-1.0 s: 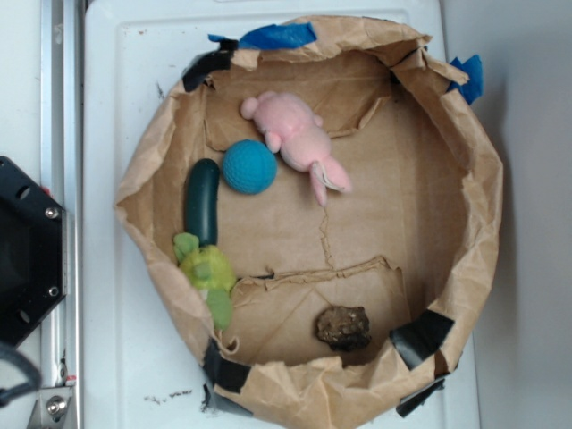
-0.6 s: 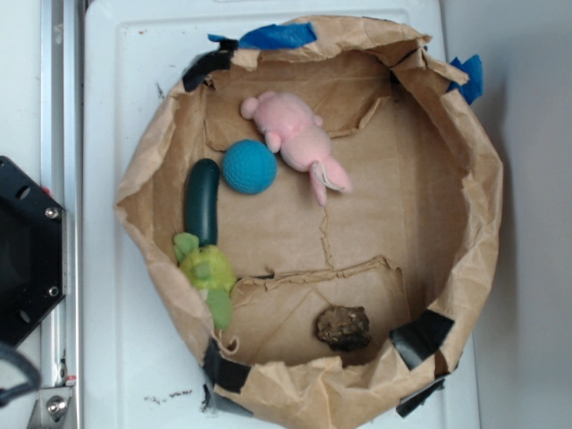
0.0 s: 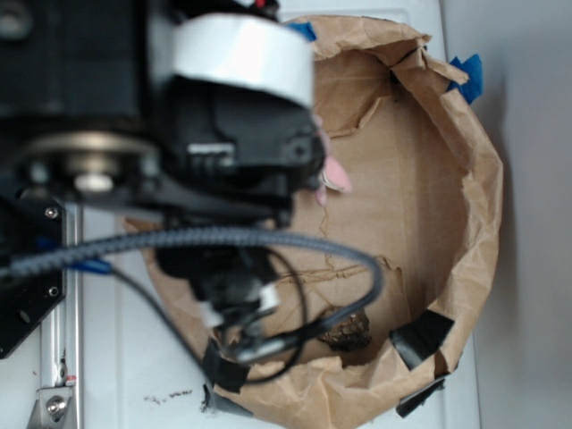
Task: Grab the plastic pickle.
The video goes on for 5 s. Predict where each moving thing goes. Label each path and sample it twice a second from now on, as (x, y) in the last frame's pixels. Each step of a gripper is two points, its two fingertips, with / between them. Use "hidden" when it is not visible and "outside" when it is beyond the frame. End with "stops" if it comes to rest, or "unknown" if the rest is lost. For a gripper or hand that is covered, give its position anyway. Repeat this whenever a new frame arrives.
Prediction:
black robot gripper: (210, 174)/(240, 290) (226, 183)/(273, 284) (259, 183)/(308, 271) (276, 173)/(322, 246) (266, 159)/(310, 223) (235, 154)/(280, 217) (214, 166)/(264, 228) (222, 160)/(273, 221) (228, 158)/(288, 206) (220, 177)/(286, 217) (200, 191)/(268, 228)

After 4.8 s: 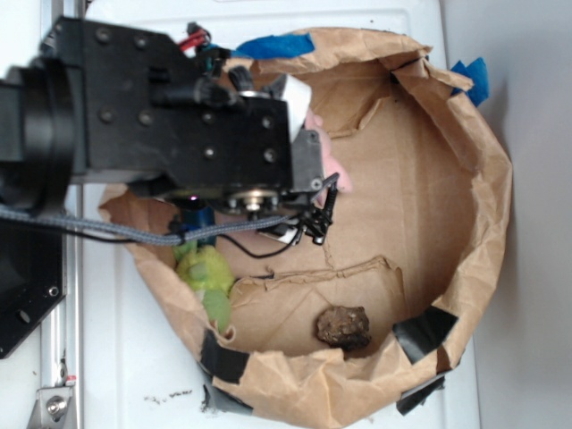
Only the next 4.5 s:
dark green plastic pickle: (198, 206) (195, 206) (193, 206) (196, 206) (210, 206) (217, 206) (223, 208) (228, 210) (248, 211) (264, 204)
blue dimpled ball: hidden hidden (248, 166) (251, 167) (263, 170) (272, 173) (274, 176) (278, 174) (346, 202) (410, 162)
pink plush bunny: (295, 138) (295, 138) (295, 138) (296, 137) (302, 134) (306, 135) (307, 138) (313, 135) hidden hidden
brown rock: (342, 327) (342, 327) (342, 327) (342, 327) (342, 327) (342, 327) (338, 316) (335, 310) stops
black robot gripper: (209, 188)/(276, 225) (186, 197)/(255, 233) (178, 197)/(244, 228) (185, 184)/(249, 220) (191, 194)/(246, 221) (199, 199)/(248, 222) (203, 208)/(238, 229) (208, 206)/(233, 232) (235, 196)/(254, 238) (253, 181)/(269, 235)

